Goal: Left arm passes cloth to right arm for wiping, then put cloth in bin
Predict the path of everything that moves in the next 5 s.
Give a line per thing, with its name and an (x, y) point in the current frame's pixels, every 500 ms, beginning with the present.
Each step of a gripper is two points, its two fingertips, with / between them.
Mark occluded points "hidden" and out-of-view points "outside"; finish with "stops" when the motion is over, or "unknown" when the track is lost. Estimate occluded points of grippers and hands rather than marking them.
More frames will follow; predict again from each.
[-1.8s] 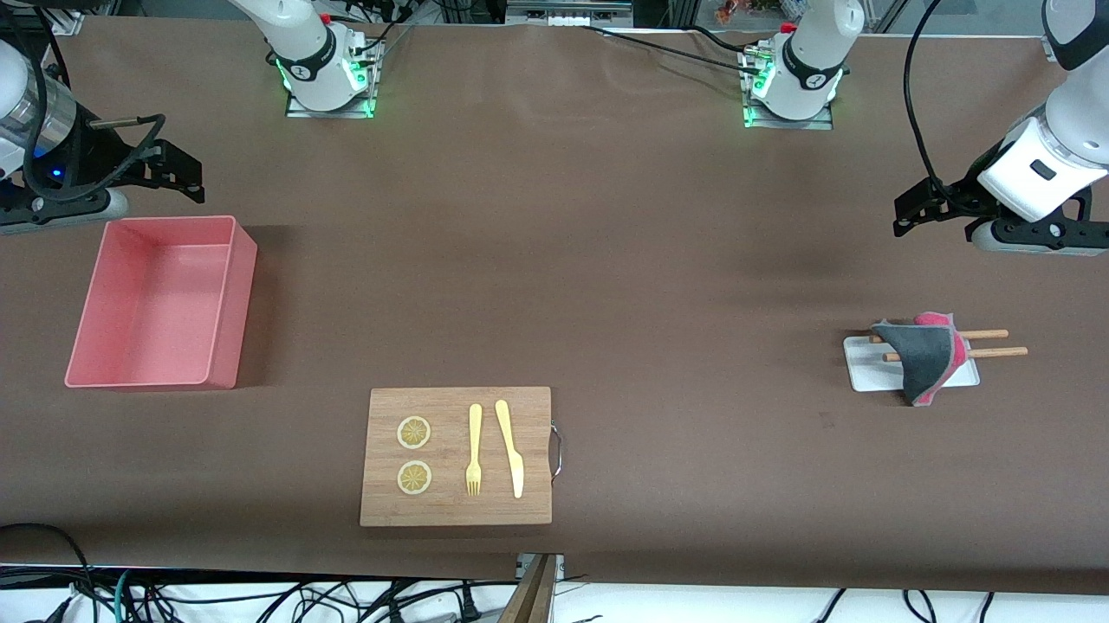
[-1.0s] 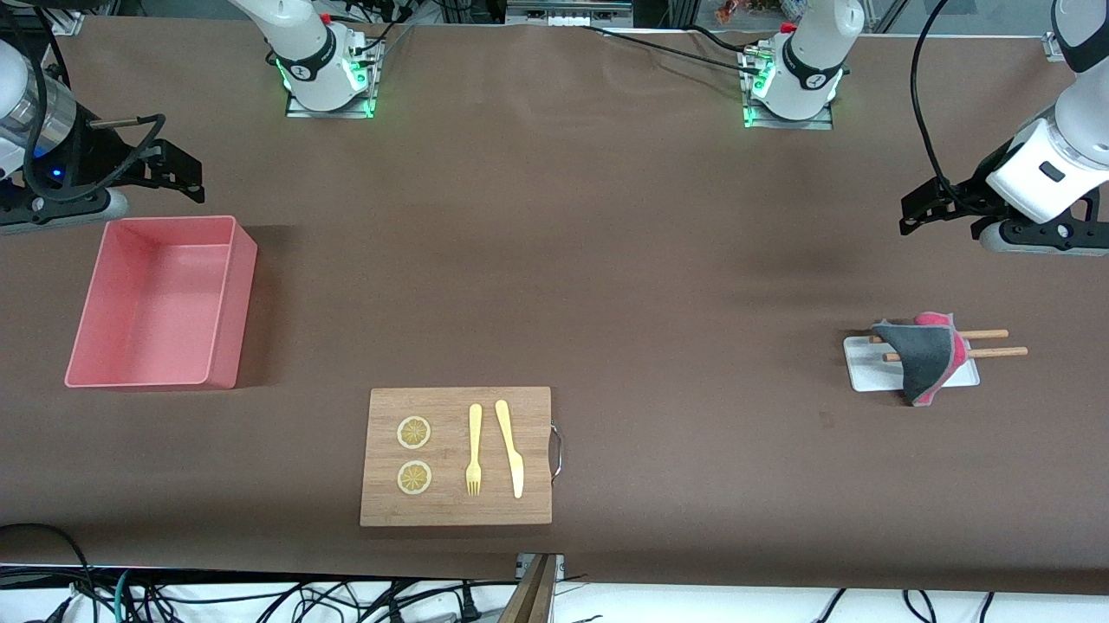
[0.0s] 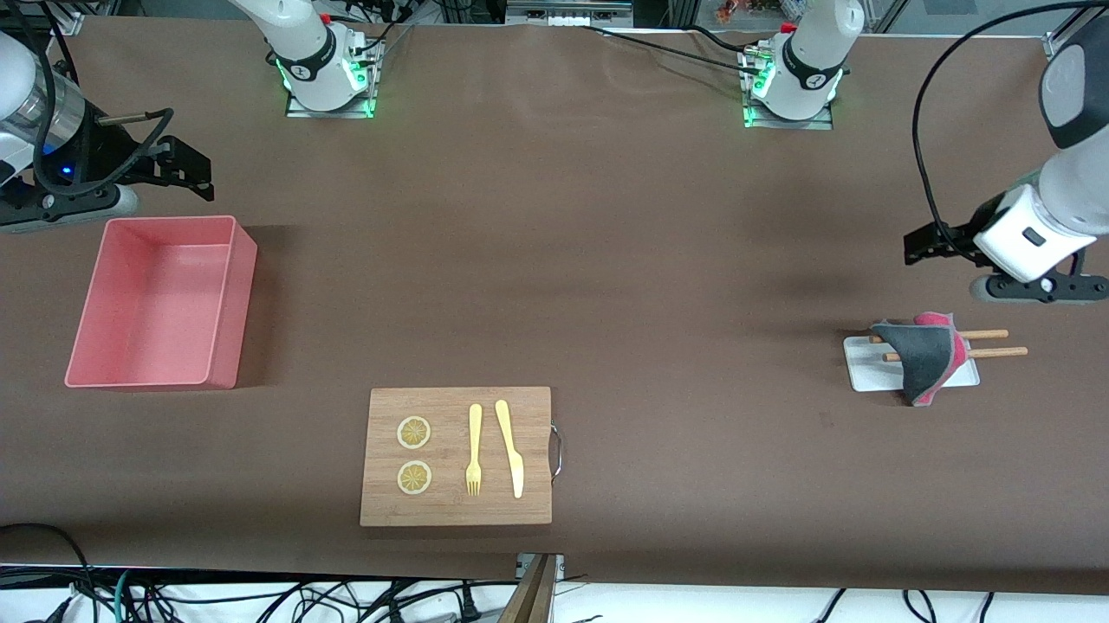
grey and pink cloth: (924, 355) (924, 355) (924, 355) (924, 355) (924, 355) (924, 355) (924, 355) (904, 345) (866, 326) (794, 313) (694, 303)
robot's left gripper: (913, 258)/(979, 259) (963, 293)/(1008, 281) (988, 324)/(1008, 316) (957, 334)/(971, 333) (947, 327)/(957, 326) (948, 322)/(954, 322) (947, 322)/(947, 322) (948, 323)/(949, 323) (932, 297)/(933, 297) (828, 259)/(828, 259) (721, 240)/(722, 240)

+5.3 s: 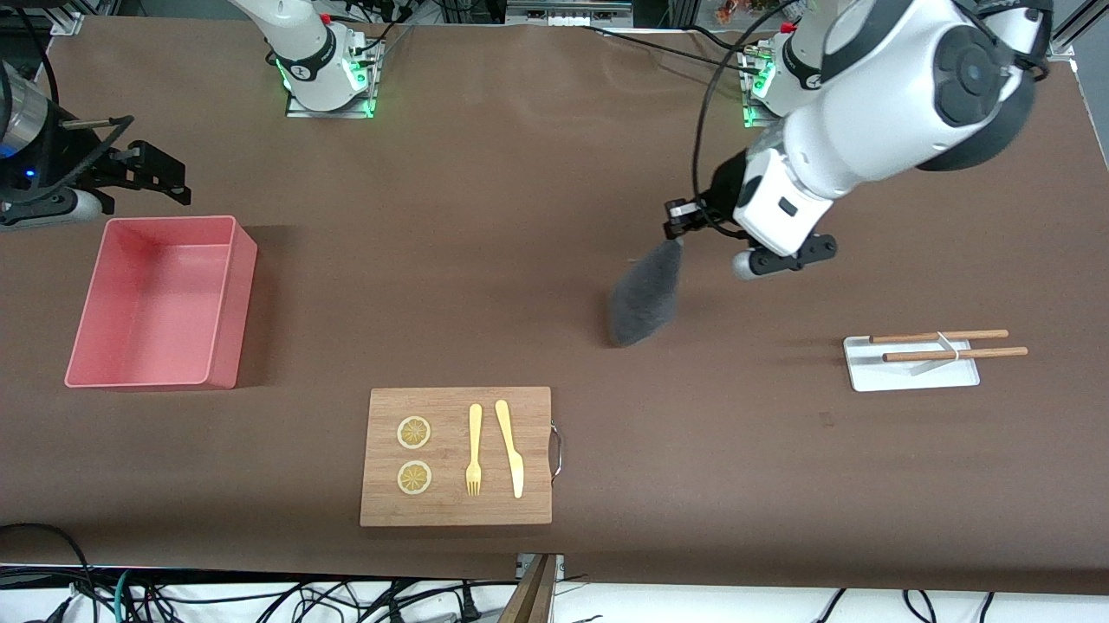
grey and pink cloth: (645, 294) (618, 286) (561, 285) (546, 285) (561, 281) (554, 280) (547, 283) (540, 287) (515, 318) (423, 319) (340, 334)
robot's left gripper: (669, 229)/(670, 229) (600, 224)/(601, 224) (550, 215)/(550, 215) (537, 221)/(537, 220) (532, 216)/(533, 215) (530, 214)/(531, 213) (530, 214)/(531, 213) (530, 217)/(534, 213) (530, 237)/(555, 202) (591, 247)/(630, 209) (748, 276)/(805, 261)
robot's right gripper: (116, 208)/(186, 199) (185, 209)/(240, 177) (347, 255)/(381, 204) (432, 308)/(449, 255) (521, 305)/(535, 254) (543, 306)/(559, 257) (547, 300)/(552, 286) (527, 298)/(527, 298) (507, 297)/(507, 296) (417, 289)/(417, 288) (306, 300)/(306, 299)

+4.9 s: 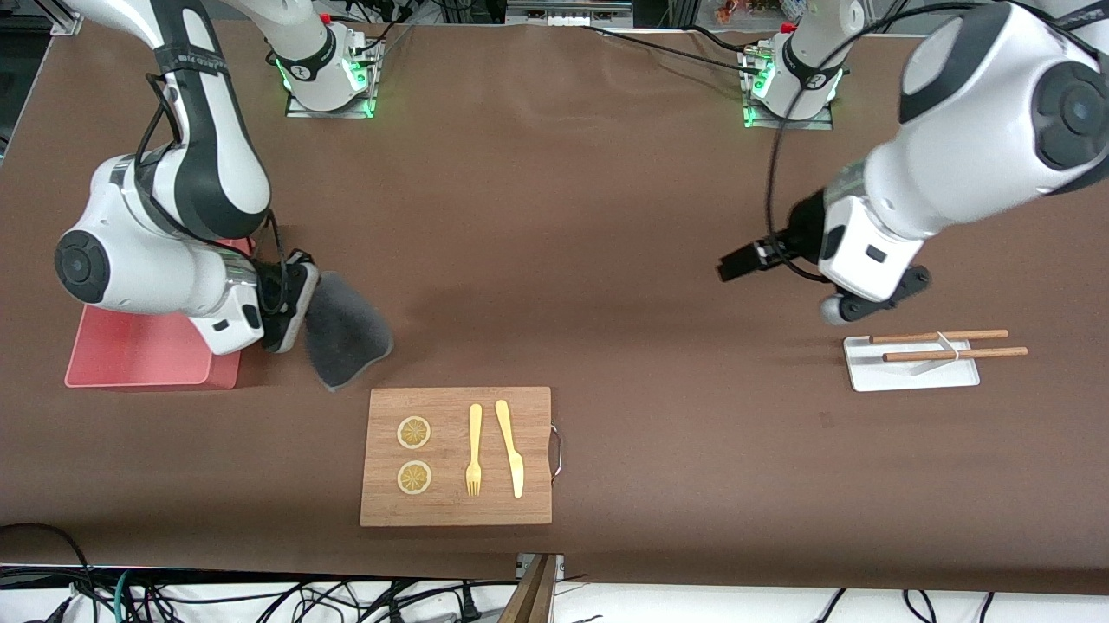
grey and pink cloth: (345, 331) (321, 348) (424, 354) (504, 349) (517, 346) (455, 348) (351, 340) (370, 341) (424, 345) (450, 341) (346, 330)
robot's left gripper: (723, 271)/(777, 252) (830, 295)/(894, 298) (887, 292)/(957, 307) (912, 279)/(982, 294) (904, 261)/(972, 271) (911, 243)/(977, 253) (904, 241)/(970, 250) (893, 236)/(959, 245) (900, 236)/(966, 244) (914, 238)/(979, 244) (906, 233)/(972, 240)
robot's right gripper: (324, 297)/(324, 296) (321, 325)/(321, 324) (454, 342)/(454, 341) (547, 317)/(548, 316) (538, 326)/(539, 326) (442, 334)/(443, 333) (321, 315)/(321, 315) (295, 299)/(296, 298) (436, 300)/(437, 300) (490, 299)/(491, 299) (364, 297)/(365, 296)

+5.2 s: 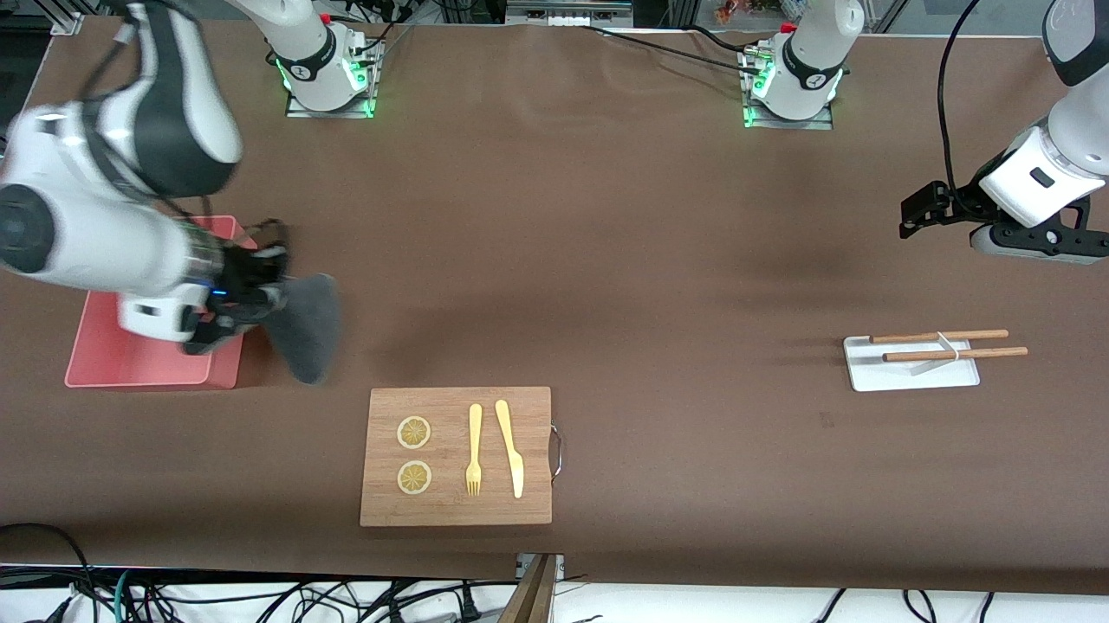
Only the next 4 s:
grey and pink cloth: (305, 325) (182, 289) (171, 303) (183, 313) stops
robot's right gripper: (282, 283)/(283, 282) (130, 247)/(131, 246) (118, 261)/(123, 260) (102, 270)/(149, 257) (98, 219)/(165, 207) (117, 187)/(185, 175) stops

